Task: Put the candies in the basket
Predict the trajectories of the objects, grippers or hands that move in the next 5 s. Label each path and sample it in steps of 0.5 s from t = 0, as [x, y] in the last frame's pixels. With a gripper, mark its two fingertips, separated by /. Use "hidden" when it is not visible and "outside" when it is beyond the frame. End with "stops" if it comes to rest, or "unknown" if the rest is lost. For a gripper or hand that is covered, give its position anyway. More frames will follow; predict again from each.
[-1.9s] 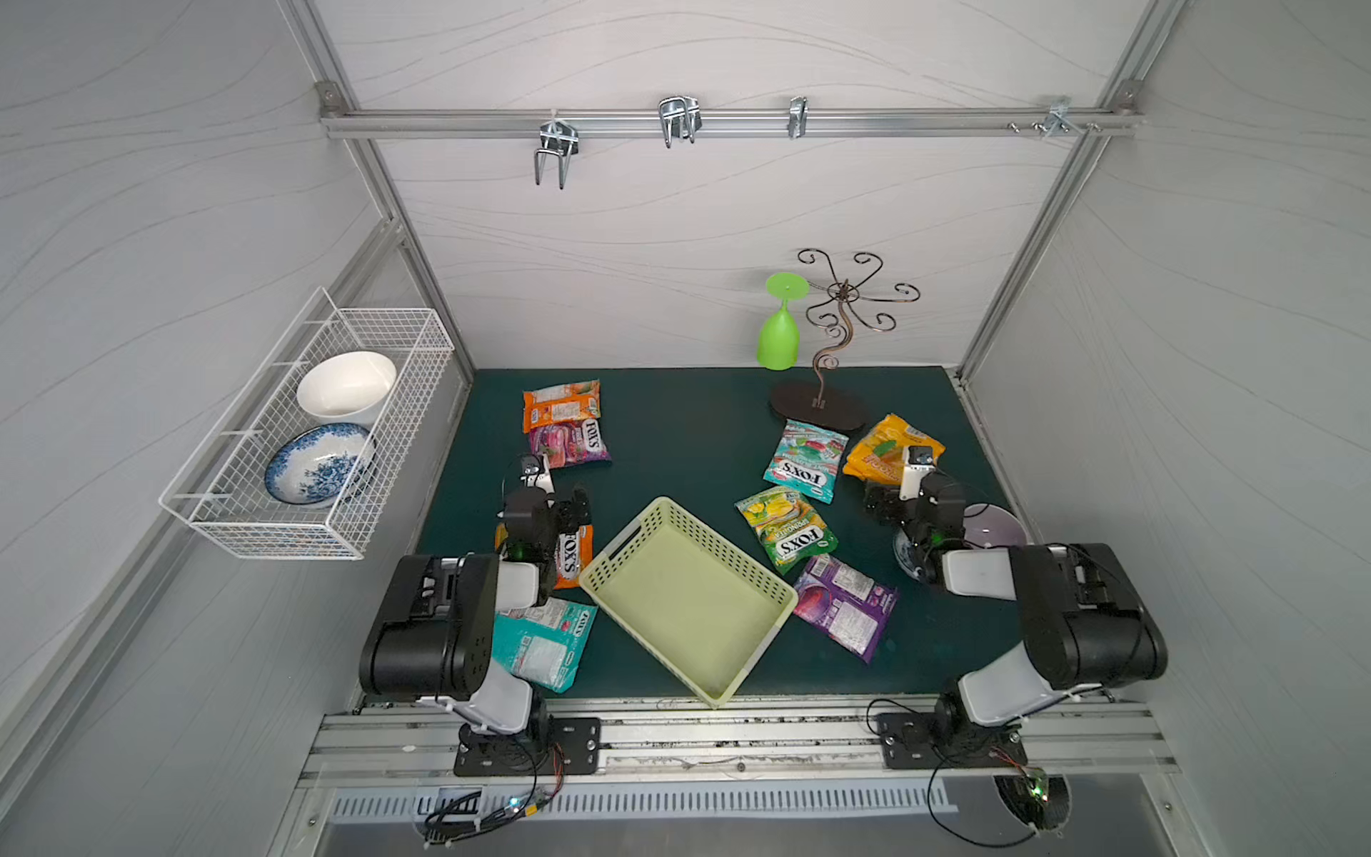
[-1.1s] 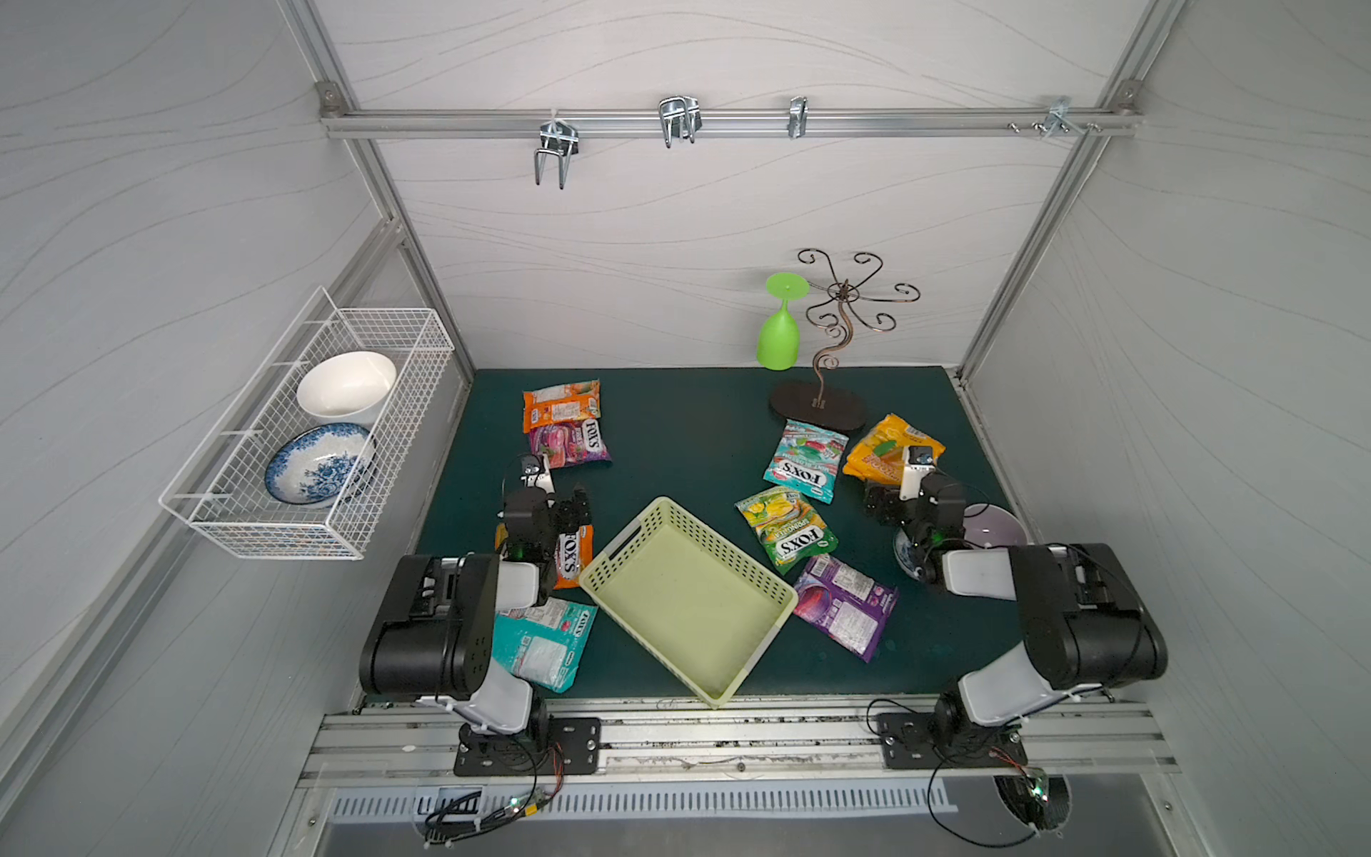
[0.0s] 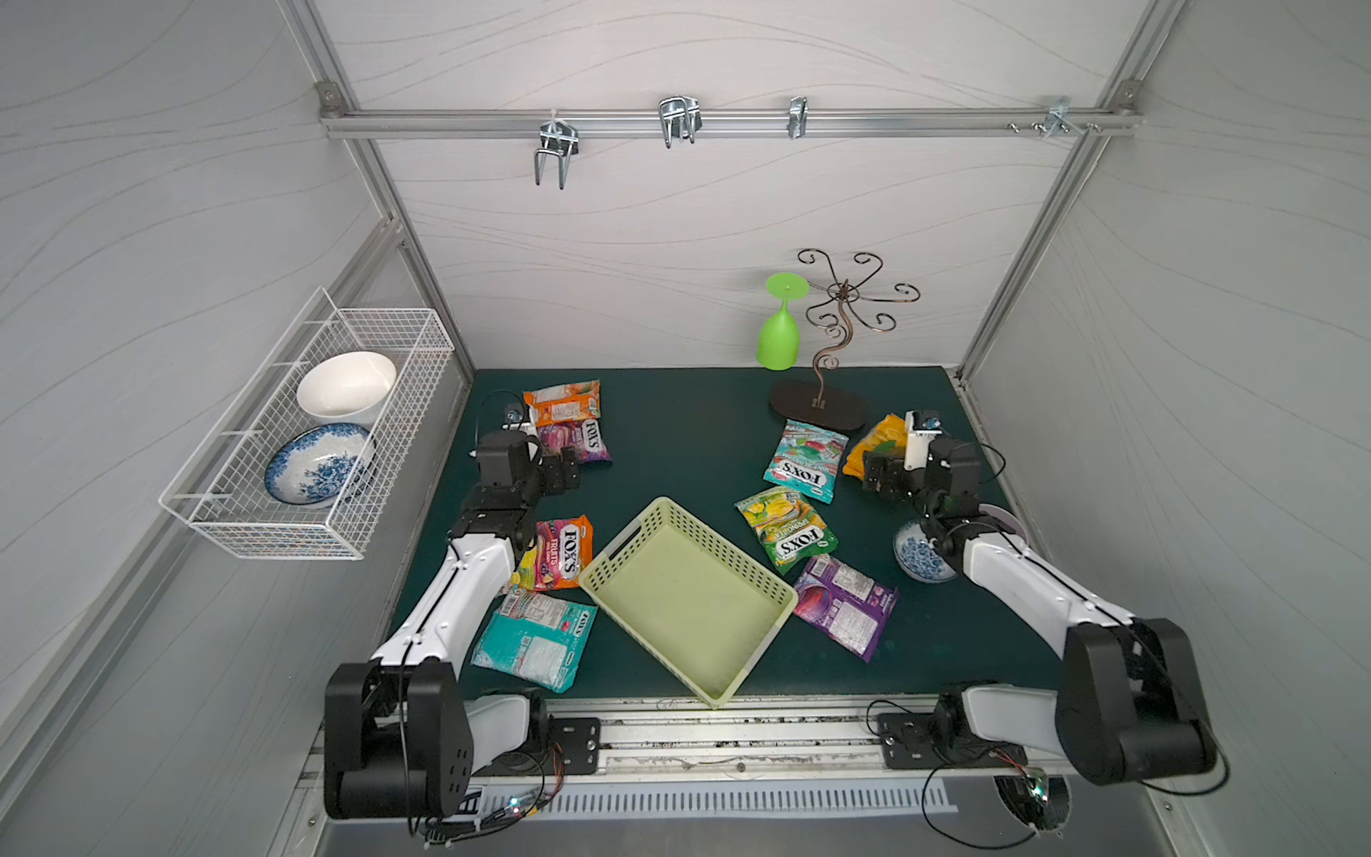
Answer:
pale green plastic basket: [688, 598] [688, 598] [688, 598] [688, 598] [688, 598] [694, 582] [697, 545] [687, 518] [707, 503] [699, 513] [695, 517]
green and yellow candy bag: [786, 527] [786, 527] [786, 527] [786, 527] [786, 527] [786, 527] [787, 528] [788, 529] [812, 529] stops
left gripper: [574, 454]/[574, 482] [570, 484]/[572, 514] [568, 490]/[571, 520] [566, 493]/[568, 523] stops
right gripper: [865, 458]/[863, 486] [808, 467]/[812, 497] [759, 515]/[773, 543] [718, 546]/[737, 570] [720, 550]/[734, 563] [737, 540]/[747, 549] [745, 516]/[754, 524] [738, 501]/[746, 508] [758, 497]/[767, 501] [749, 498]/[758, 503] [746, 501]/[755, 505]

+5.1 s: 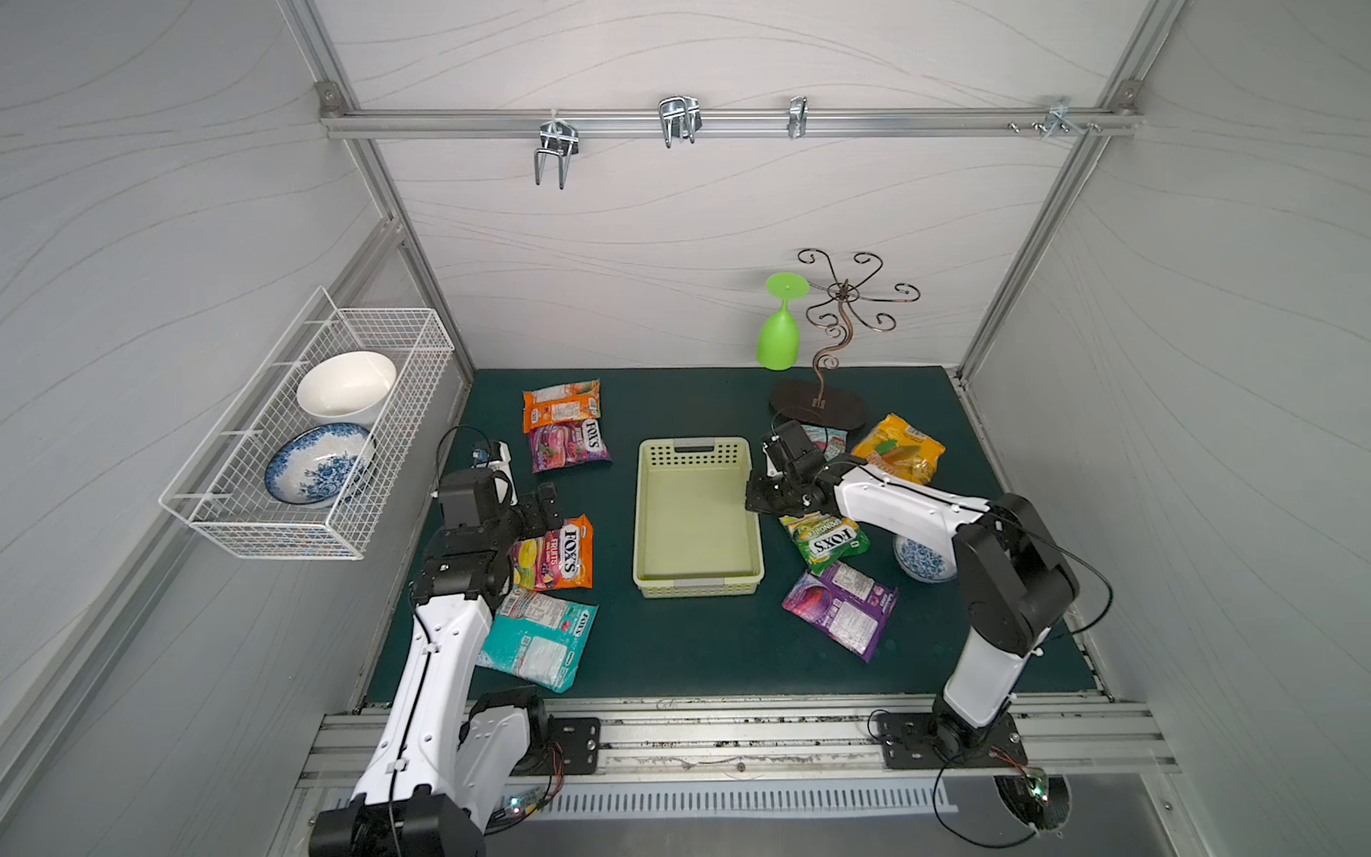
green and yellow candy bag: [820, 527] [820, 527] [820, 527] [820, 527] [820, 527] [820, 527] [820, 526] [819, 524] [811, 506] [797, 474] [742, 454]
left gripper: [557, 493]/[559, 523] [557, 493]/[559, 523] [558, 493]/[562, 523] [559, 493]/[563, 523] [565, 496]/[567, 526] [580, 506]/[581, 536] [597, 514]/[595, 544] stops
right gripper: [748, 501]/[756, 506] [749, 498]/[761, 511] [771, 490]/[779, 512] [791, 497]/[799, 524] [779, 515]/[791, 538] [775, 520]/[786, 540] [779, 526]/[787, 539] [783, 524]/[791, 535] [793, 502]/[802, 511] [788, 477]/[796, 486] [748, 462]/[756, 469]

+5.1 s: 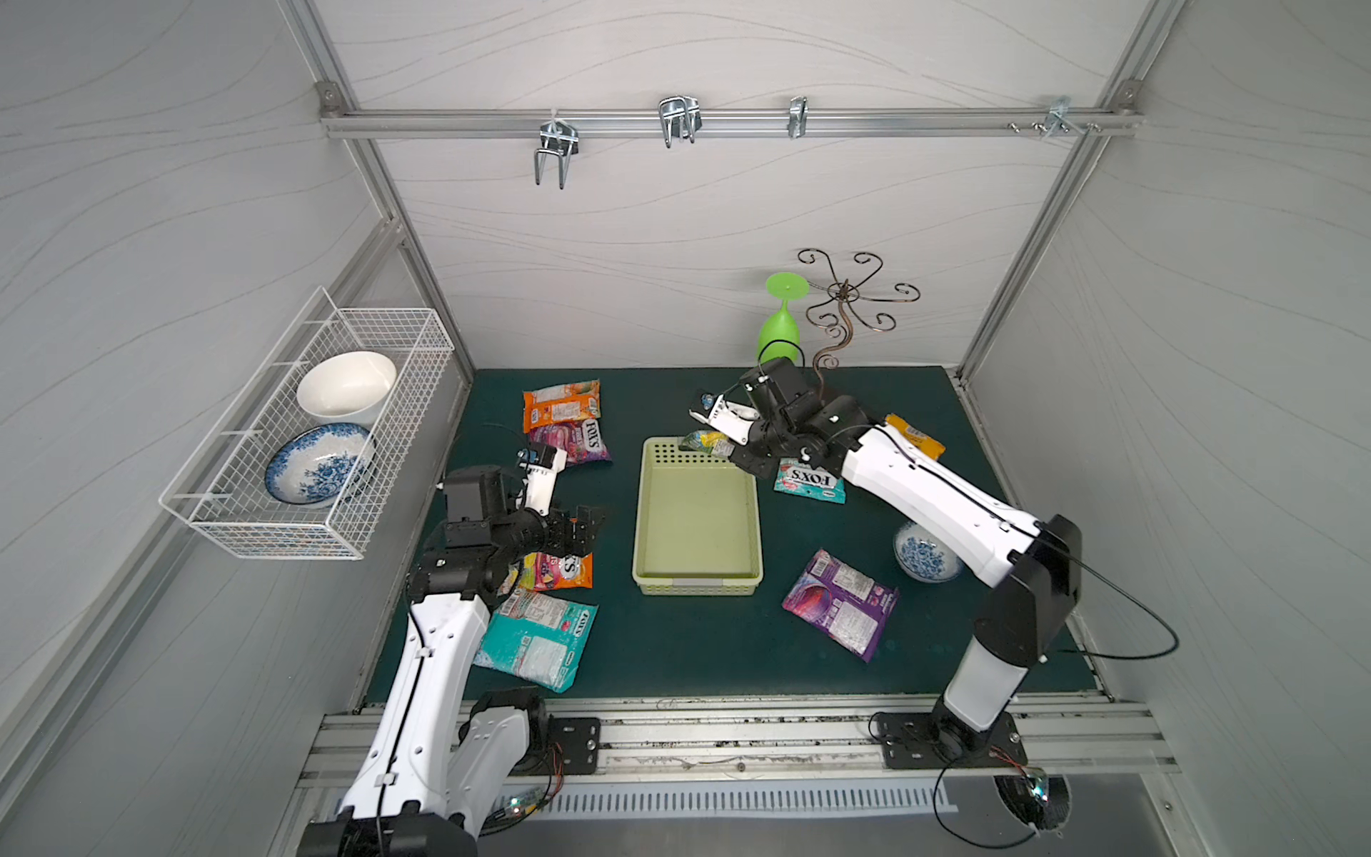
green and yellow candy bag: [724, 450] [694, 452] [690, 458] [693, 469] [696, 487] stops
left gripper: [606, 512]/[602, 542] [606, 512]/[602, 542] [609, 512]/[603, 542] [611, 512]/[604, 542] [611, 512]/[604, 542] [611, 512]/[604, 542] [611, 512]/[604, 542] [612, 510]/[606, 540] [605, 507]/[601, 540] [594, 508]/[589, 539] [581, 515]/[572, 538]
right gripper: [735, 458]/[743, 465] [703, 461]/[711, 467] [690, 470]/[699, 476] [685, 484]/[694, 488] [681, 507]/[695, 513] [676, 496]/[699, 509] [679, 493]/[701, 508] [685, 489]/[708, 506] [727, 487]/[746, 511] [761, 492]/[779, 520] [782, 504]/[799, 533]

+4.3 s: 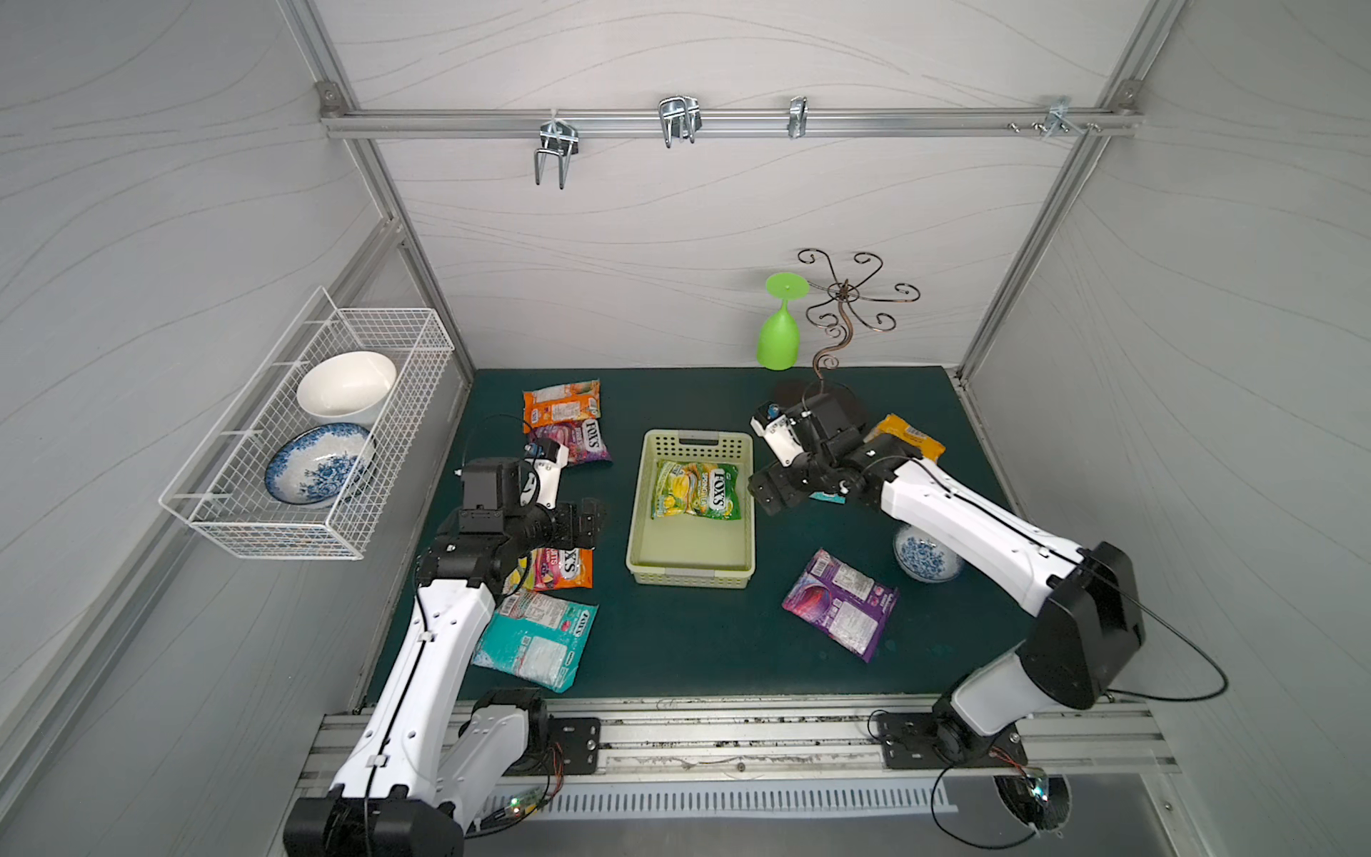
orange and pink candy bag: [544, 555] [544, 555] [544, 555] [544, 555] [544, 555] [544, 554] [540, 548] [538, 525] [563, 493] [594, 470] [649, 482]
left gripper: [600, 506]/[598, 540] [587, 512]/[580, 538] [574, 518]/[562, 537] [562, 522]/[548, 536] [559, 521]/[545, 536] [555, 525]/[545, 536] [544, 520]/[538, 524] [539, 497]/[532, 501] [557, 474]/[550, 480] [584, 458]/[575, 464] [638, 464]/[630, 471]
right gripper: [752, 486]/[769, 514] [773, 499]/[790, 527] [793, 511]/[810, 540] [811, 520]/[828, 550] [820, 515]/[834, 545] [825, 509]/[838, 539] stops

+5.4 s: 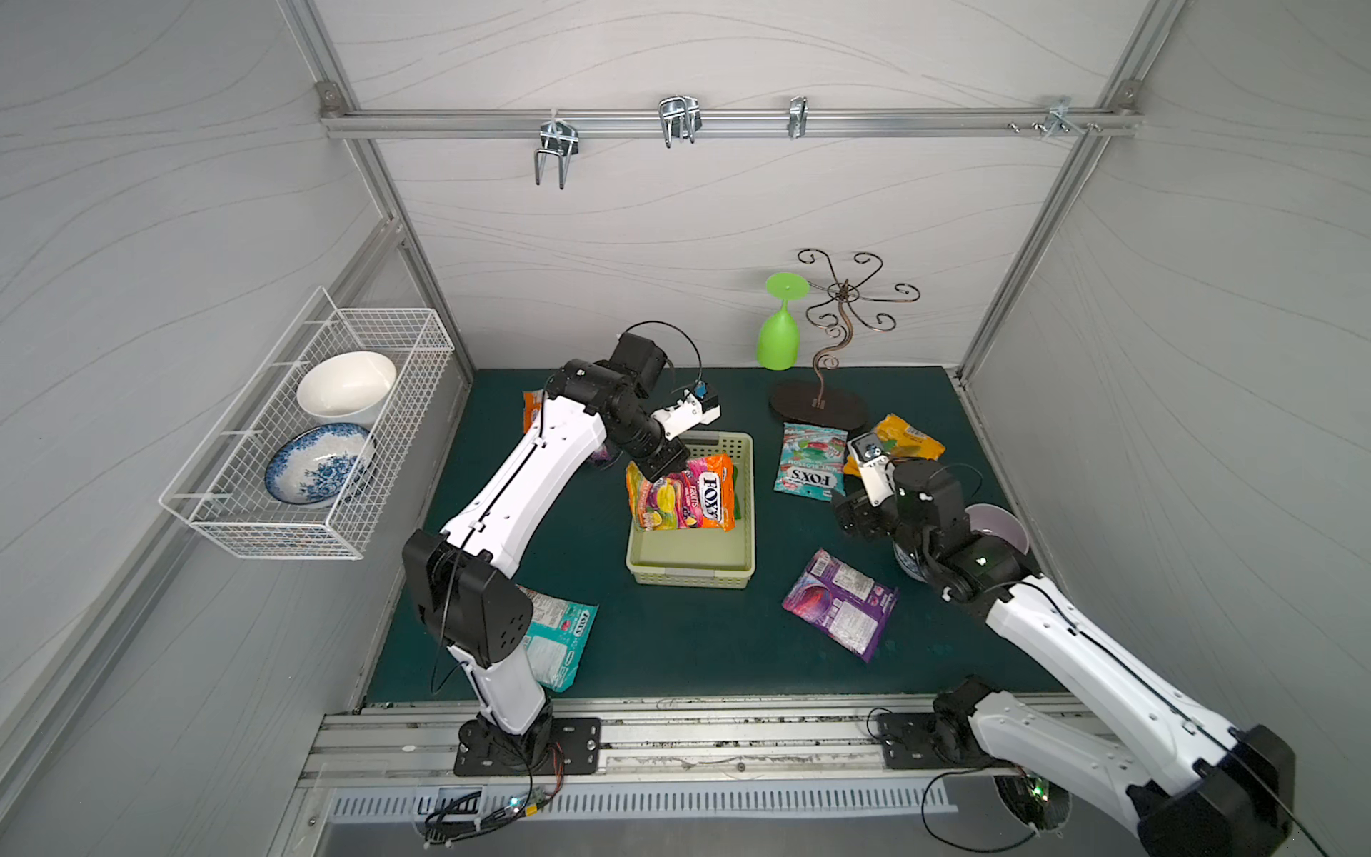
orange and pink candy bag: [681, 493] [688, 533] stops
left gripper: [673, 471]/[664, 478] [688, 510]/[679, 514] [698, 521]/[685, 527] [698, 525]/[681, 533] [698, 516]/[681, 525] [699, 512]/[682, 523] [702, 518]/[685, 529] [705, 518]/[688, 529] [715, 521]/[699, 533] [721, 518]/[706, 530] [712, 513]/[695, 528]

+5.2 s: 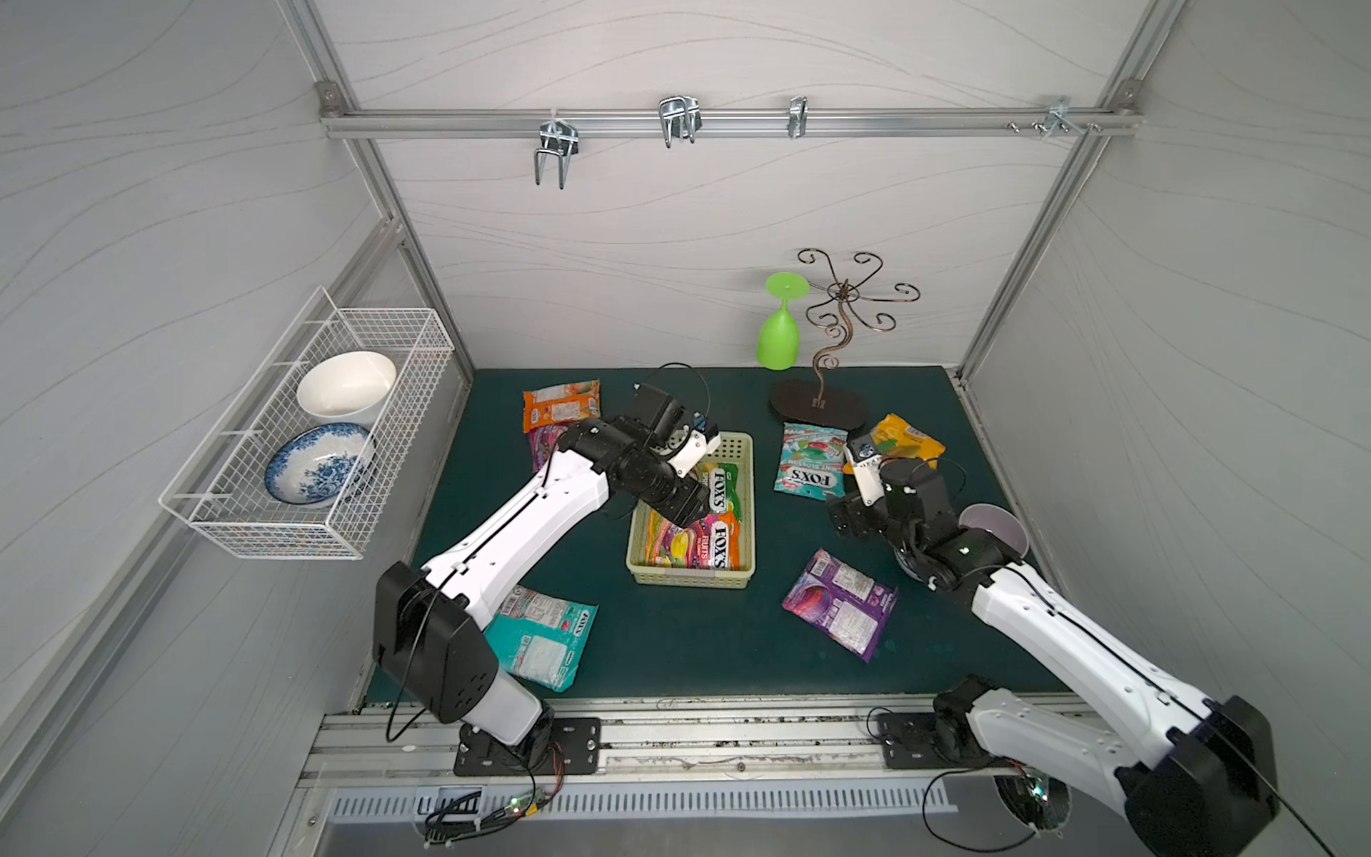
purple candy bag with white labels: [842, 604] [842, 604] [842, 604] [842, 604] [842, 604] [842, 604] [842, 604] [842, 583] [859, 538] [833, 486] [783, 461]
left gripper: [707, 512]/[688, 529] [669, 530]/[651, 554] [633, 523]/[620, 554] [616, 506]/[607, 541] stops
right gripper: [827, 503]/[838, 533] [820, 506]/[827, 539] [821, 532]/[828, 565] [846, 568]/[854, 599] [868, 592]/[874, 617] [870, 605]/[876, 623] [868, 608]/[872, 617] [872, 581]/[874, 589] [874, 536]/[876, 544] [858, 477]/[860, 486] [803, 448]/[805, 457]

